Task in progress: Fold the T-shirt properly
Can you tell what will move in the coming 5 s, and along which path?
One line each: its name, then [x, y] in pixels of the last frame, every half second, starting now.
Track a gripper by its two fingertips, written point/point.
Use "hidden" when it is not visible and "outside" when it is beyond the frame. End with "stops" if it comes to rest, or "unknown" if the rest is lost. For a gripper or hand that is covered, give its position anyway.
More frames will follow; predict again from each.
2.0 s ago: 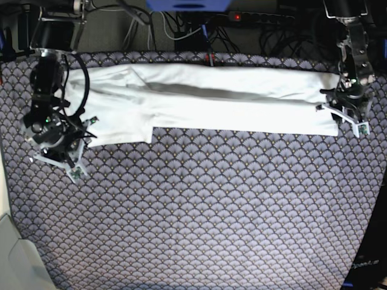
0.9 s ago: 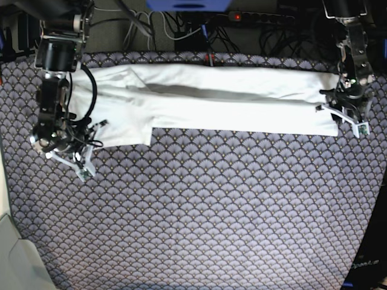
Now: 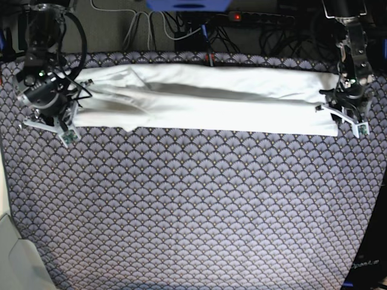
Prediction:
robot's left gripper: [345, 119]/[333, 121] [345, 119]/[334, 121] [347, 114]/[333, 117] [347, 108]/[331, 111] [343, 114]/[327, 116] [350, 111]/[334, 113] [341, 105]/[325, 107] [327, 108]/[324, 108] [326, 107]/[324, 108] [336, 106]/[315, 108] [339, 103]/[313, 106]
robot's right gripper: [69, 120]/[68, 121] [62, 99]/[61, 100] [70, 94]/[69, 95] [74, 91]/[65, 96] [75, 90]/[65, 95] [75, 90]/[66, 96] [81, 90]/[71, 96] stops

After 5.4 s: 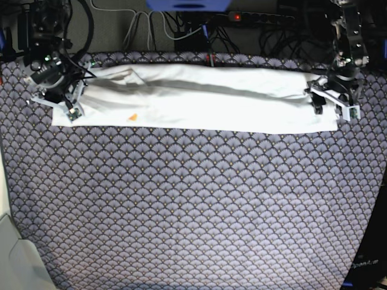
white T-shirt: [193, 98] [193, 97] [176, 98] [160, 100] [158, 99] stops
robot's left gripper: [336, 103]/[314, 107] [323, 106]/[321, 106] [274, 125]/[271, 125] [194, 120]/[192, 119] [186, 115]/[183, 115] [178, 112]/[162, 108] [234, 130]/[217, 129] [261, 119]/[261, 119] stops
robot's right gripper: [80, 91]/[71, 97] [80, 91]/[71, 97] [79, 91]/[70, 97] [80, 91]/[70, 96] [80, 91]/[70, 97] [81, 90]/[67, 98] [76, 97]/[62, 105] [49, 108]/[31, 114] [67, 110]/[49, 114] [55, 105]/[37, 107] [60, 102]/[40, 103]

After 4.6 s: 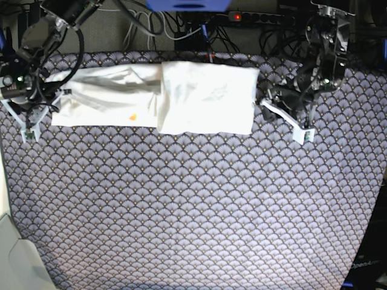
white T-shirt: [157, 98] [157, 98] [157, 98] [157, 98] [157, 98] [157, 98] [159, 98] [171, 99] [183, 102] [195, 106] [202, 103]
robot's left gripper: [263, 119]/[263, 119] [263, 118]/[263, 118] [263, 117]/[263, 117] [264, 118]/[263, 118] [263, 113]/[263, 113] [264, 115]/[263, 115] [264, 121]/[263, 121] [303, 111]/[303, 112] [332, 91]/[332, 91] [330, 88]/[330, 88] [330, 88]/[330, 88]
robot's right gripper: [53, 106]/[33, 108] [61, 102]/[40, 103] [64, 99]/[44, 101] [68, 96]/[48, 97] [73, 96]/[54, 97] [74, 97]/[60, 97] [63, 101]/[60, 102] [103, 100]/[101, 100] [156, 109]/[154, 110] [197, 114]/[195, 116] [240, 101]/[238, 103]

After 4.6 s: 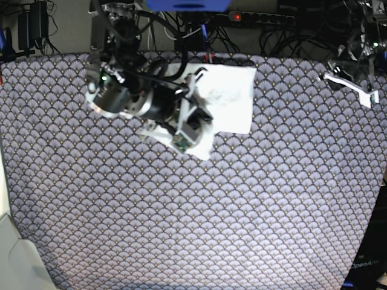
white T-shirt: [197, 106] [203, 102] [208, 99] [210, 99] [211, 99] [211, 98] [210, 98] [210, 98] [210, 98] [201, 114] [188, 136]
robot's left gripper: [330, 88]/[330, 88] [330, 87]/[330, 87] [330, 86]/[330, 86] [321, 76]/[321, 76] [313, 73]/[313, 73] [320, 63]/[320, 63] [299, 57]/[299, 57] [262, 54]/[262, 54] [236, 72]/[236, 72] [229, 98]/[229, 98] [212, 141]/[212, 141]
robot's right gripper: [208, 118]/[206, 120] [240, 98]/[238, 100] [254, 85]/[243, 99] [253, 99]/[248, 109] [228, 97]/[226, 99] [247, 91]/[245, 93] [252, 112]/[251, 115] [199, 124]/[198, 126] [150, 128]/[148, 130] [132, 124]/[129, 127] [115, 124]/[113, 126]

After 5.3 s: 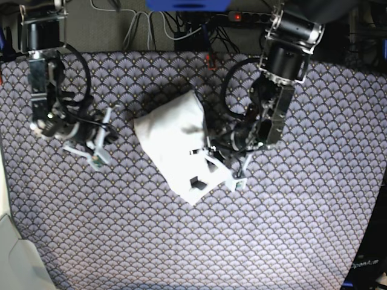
robot's left gripper: [205, 152]/[205, 152] [204, 167]/[204, 167] [215, 167]/[215, 167] [295, 151]/[295, 151] [327, 117]/[327, 117] [329, 109]/[329, 109] [329, 105]/[329, 105] [329, 105]/[329, 105] [326, 100]/[326, 100] [334, 103]/[334, 103] [334, 96]/[334, 96]
robot's right gripper: [116, 136]/[114, 138] [155, 109]/[153, 112] [129, 113]/[127, 114] [174, 136]/[171, 138] [195, 128]/[193, 130] [202, 114]/[200, 116] [197, 170]/[196, 172] [193, 174]/[191, 175] [193, 178]/[191, 179] [193, 165]/[192, 167] [167, 132]/[165, 134]

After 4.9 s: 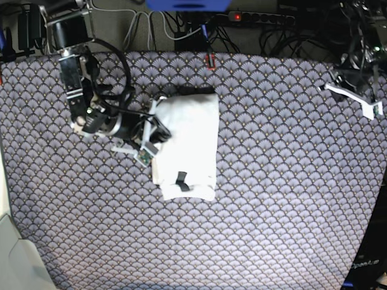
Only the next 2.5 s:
robot's left gripper: [334, 99]/[334, 99] [334, 86]/[334, 86] [333, 65]/[333, 65] [322, 29]/[322, 29] outside outside
robot's right gripper: [169, 136]/[167, 138] [168, 130]/[166, 132] [161, 88]/[159, 90] [138, 32]/[136, 34] outside [102, 2]/[101, 2]

